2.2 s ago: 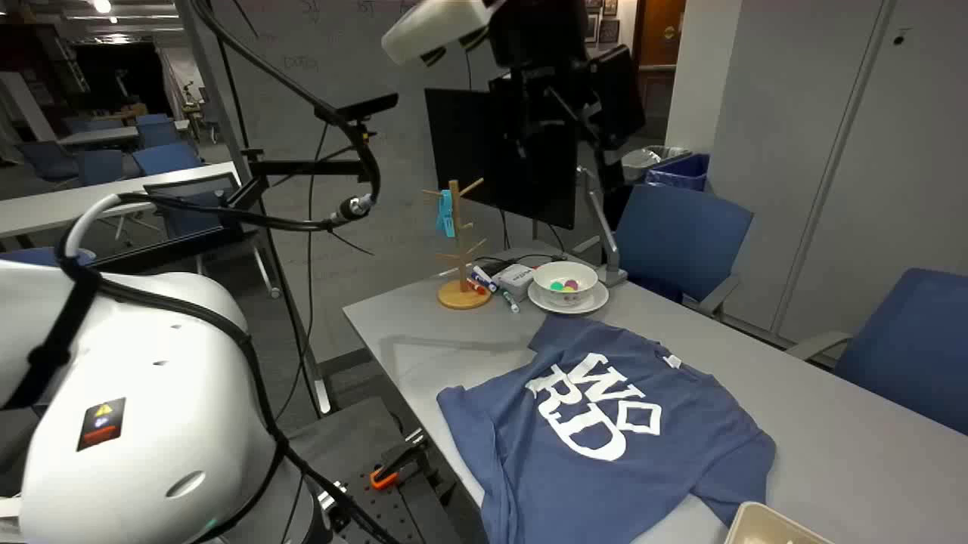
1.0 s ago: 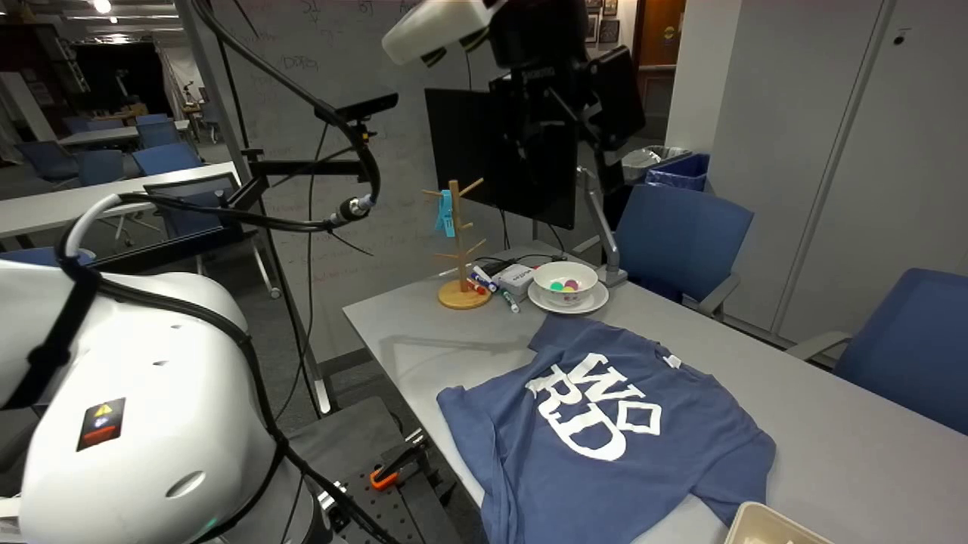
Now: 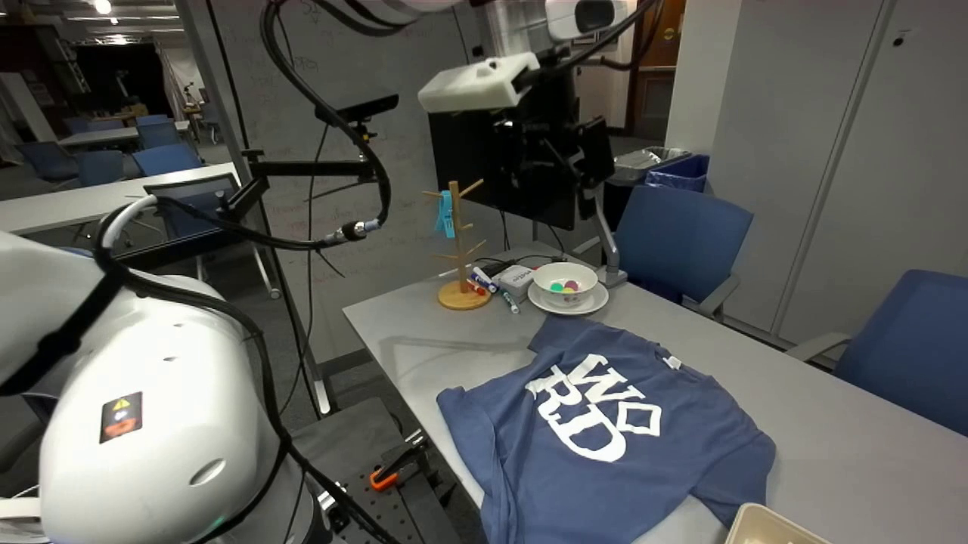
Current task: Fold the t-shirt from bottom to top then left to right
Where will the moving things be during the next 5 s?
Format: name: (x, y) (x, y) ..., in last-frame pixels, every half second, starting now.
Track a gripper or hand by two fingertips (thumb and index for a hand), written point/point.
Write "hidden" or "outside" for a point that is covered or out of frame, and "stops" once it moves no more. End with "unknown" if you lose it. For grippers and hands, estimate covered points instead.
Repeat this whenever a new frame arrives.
gripper: (591, 213)/(536, 203) (589, 215)/(535, 203) (505, 284)/(461, 258) (467, 334)/(426, 302) (473, 343)/(432, 314) (486, 348)/(447, 327) (484, 375)/(449, 352) (473, 397)/(444, 374) (462, 414)/(435, 394) (473, 407)/(448, 389) (473, 401)/(450, 383)

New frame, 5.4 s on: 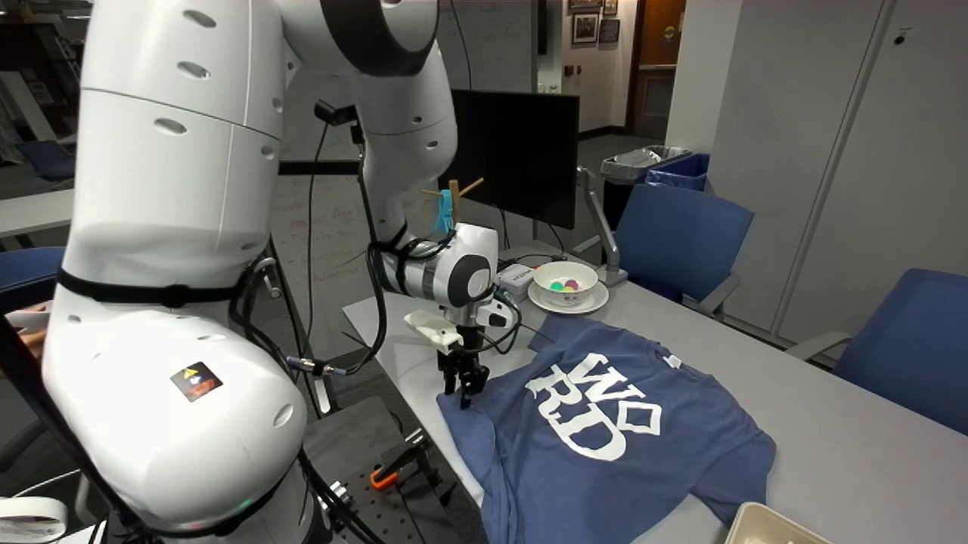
blue t-shirt with white print: (599, 438) (599, 438) (600, 438) (604, 436) (618, 428) (634, 419) (638, 410) stops
human hand: (42, 308)/(59, 322) (42, 308)/(59, 322) outside (29, 278)/(45, 288) (54, 298)/(69, 310) (72, 289)/(87, 301) (90, 264)/(105, 277) (111, 214)/(128, 225) (82, 212)/(114, 220) (48, 210)/(94, 233) outside
gripper: (466, 405)/(450, 392) (460, 403)/(459, 402) (457, 398)/(457, 397) (489, 370)/(488, 370) (559, 342)/(557, 342) (596, 316)/(594, 316) (594, 296)/(592, 296) (580, 302)/(579, 302) (583, 308)/(568, 303) (584, 308)/(549, 295) (595, 318)/(552, 301)

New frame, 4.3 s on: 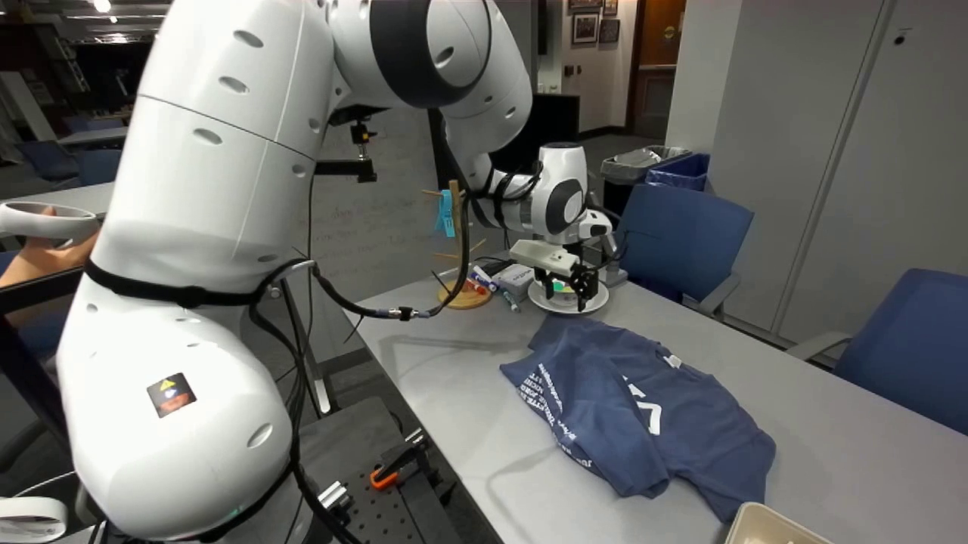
human hand: (48, 210)/(94, 233) outside outside outside outside (27, 366)/(43, 384) (29, 376)/(50, 394) (42, 369)/(58, 387) (47, 370)/(60, 388) (23, 319)/(59, 332) (54, 305)/(76, 313)
gripper: (581, 308)/(553, 298) (591, 313)/(551, 298) (601, 320)/(556, 305) (603, 324)/(557, 308) (645, 378)/(593, 356) (660, 441)/(605, 414) (678, 485)/(623, 456) (682, 494)/(639, 470) (676, 489)/(654, 476) (670, 476)/(669, 475) (686, 401)/(684, 401)

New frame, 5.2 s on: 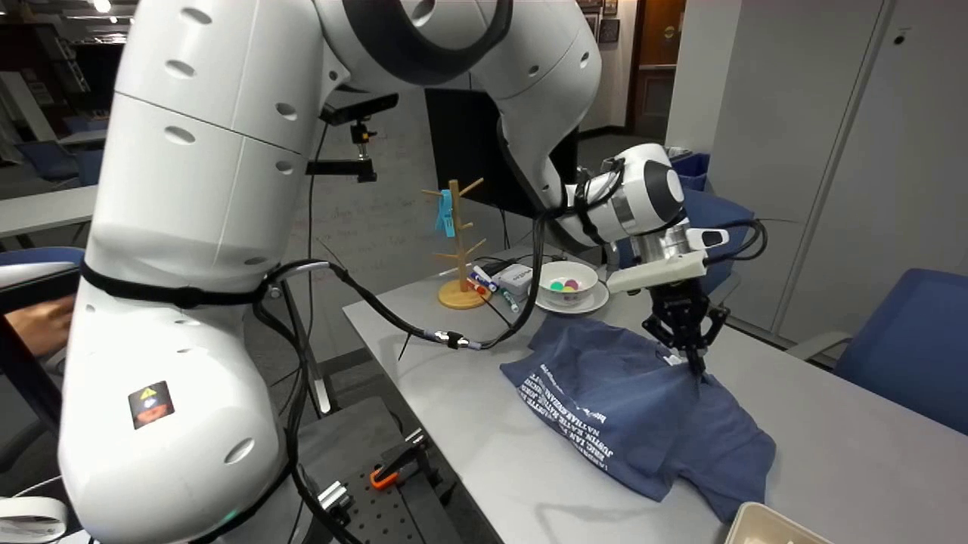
blue t-shirt with white print: (640, 411) (647, 413) (657, 416) stops
human hand: (67, 299)/(83, 305) (50, 311)/(88, 297) (58, 302)/(97, 290) outside outside outside outside outside outside outside outside
gripper: (701, 372)/(700, 372) (738, 396)/(736, 396) (760, 398)/(759, 398) (770, 392)/(747, 388) (742, 361)/(699, 354) (649, 342)/(610, 328) (574, 361)/(538, 343) (539, 376)/(502, 362) (536, 386)/(497, 382) (550, 374)/(512, 380) (545, 379)/(529, 383)

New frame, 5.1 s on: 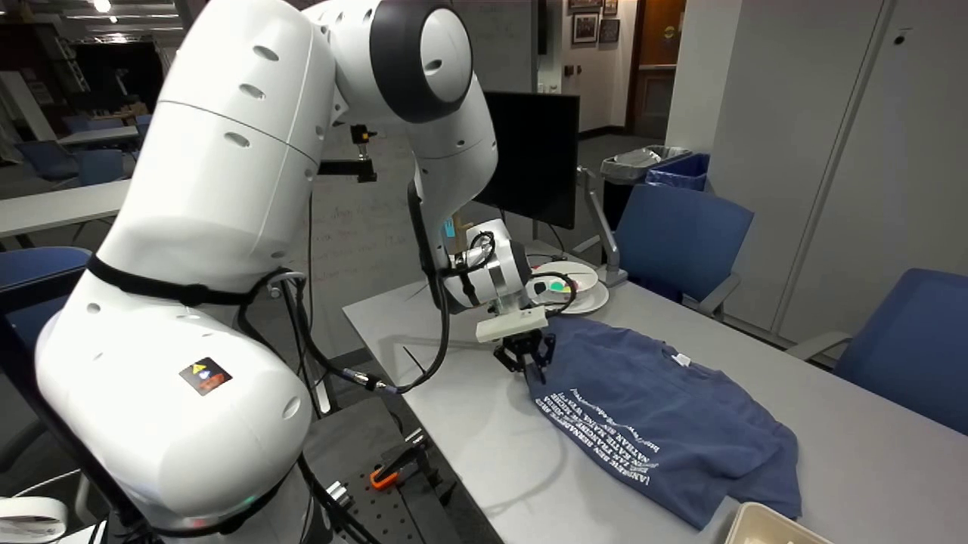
blue t-shirt with white print: (662, 419) (657, 417) (659, 419) (677, 433) (693, 452) stops
human hand: outside outside outside outside outside outside outside (45, 287)/(68, 305) (48, 284)/(69, 303) (52, 278)/(71, 300) (57, 271)/(72, 297)
gripper: (544, 380)/(531, 383) (525, 374)/(523, 374) (556, 357)/(555, 357) (644, 392)/(642, 392) (677, 464)/(660, 453) (676, 451)/(635, 429) (629, 400)/(587, 384) (595, 406)/(554, 396) (611, 398)/(570, 401) (619, 394)/(587, 400) (610, 397)/(593, 400)

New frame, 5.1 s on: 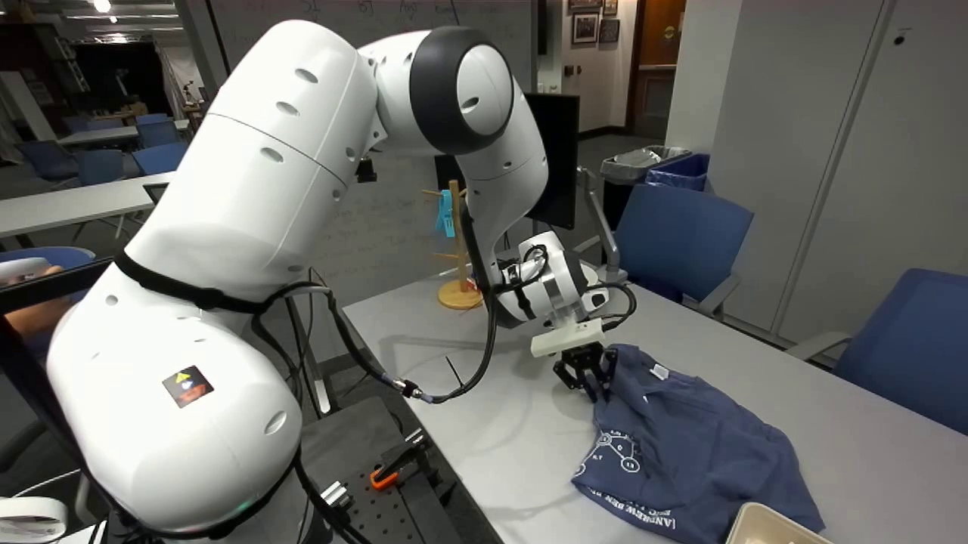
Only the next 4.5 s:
human hand: (57, 270)/(73, 296) (44, 257)/(55, 277) (33, 254)/(35, 272) (24, 261)/(21, 278) (14, 270)/(10, 286) outside outside outside outside outside
gripper: (608, 397)/(595, 400) (607, 392)/(605, 392) (651, 377)/(649, 378) (711, 354)/(709, 355) (724, 349)/(699, 357) (715, 349)/(667, 359) (710, 337)/(655, 332) (682, 281)/(630, 269) (671, 251)/(620, 240) (660, 250)/(610, 238)

